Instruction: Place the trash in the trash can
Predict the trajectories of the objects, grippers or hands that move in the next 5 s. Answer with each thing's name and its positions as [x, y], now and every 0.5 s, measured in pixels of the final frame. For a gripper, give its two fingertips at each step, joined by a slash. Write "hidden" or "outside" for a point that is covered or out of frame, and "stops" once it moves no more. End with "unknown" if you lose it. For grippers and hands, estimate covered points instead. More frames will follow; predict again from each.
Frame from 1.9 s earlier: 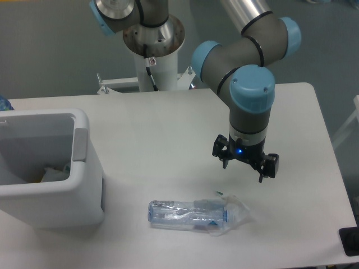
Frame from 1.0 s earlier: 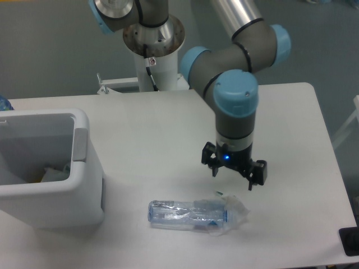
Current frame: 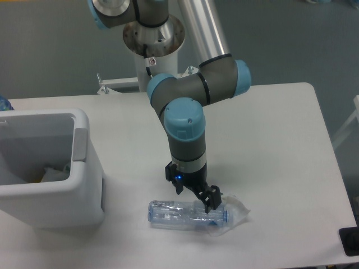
clear plastic bottle: [189, 215] [189, 215] [189, 215] [189, 217] [188, 218] [188, 202] [192, 212] [187, 216] [162, 209] [88, 178] [31, 161]
crumpled white plastic wrapper: [227, 214] [227, 214] [227, 214] [227, 214] [227, 214] [211, 179] stops
black two-finger gripper: [178, 194]/[208, 212] [173, 199]/[198, 219] [167, 203]/[188, 226] [157, 208]/[175, 229] [154, 212]/[171, 233] [157, 220]/[169, 235] [160, 231]/[178, 247] [157, 231]/[182, 247] [132, 217]/[165, 235] [45, 168]/[80, 195] [0, 149]/[3, 160]

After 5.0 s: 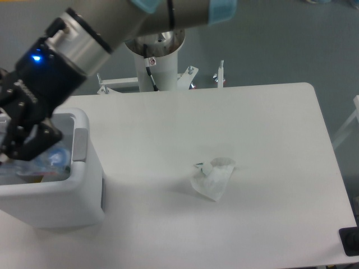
clear plastic bottle: [31, 161] [38, 172] [44, 178] [47, 179] [47, 179] [47, 179] [47, 179] [47, 179] [47, 179] hidden hidden
crumpled white plastic wrapper: [213, 178] [213, 178] [213, 178] [213, 178] [213, 178] [213, 178] [209, 178] [208, 182] [196, 200] [142, 191] [75, 173]
black two-finger gripper: [0, 149]/[3, 160] [0, 145]/[2, 161] [49, 152]/[78, 180] [139, 170]/[186, 196] [178, 175]/[214, 190] [184, 161]/[212, 177] [189, 165]/[199, 171] [193, 172]/[197, 175] [187, 188]/[191, 189] [133, 173]/[137, 175] [65, 149]/[69, 152]

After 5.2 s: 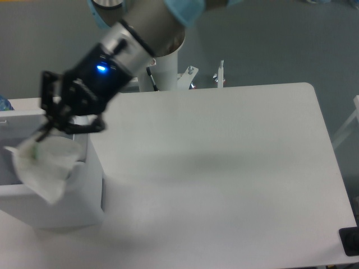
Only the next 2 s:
crumpled white plastic wrapper: [46, 165] [39, 166] [53, 177] stops
black two-finger gripper: [35, 138]/[39, 141] [9, 126]/[30, 149] [27, 131]/[68, 174] [145, 183]/[190, 206] [227, 187]/[270, 200]

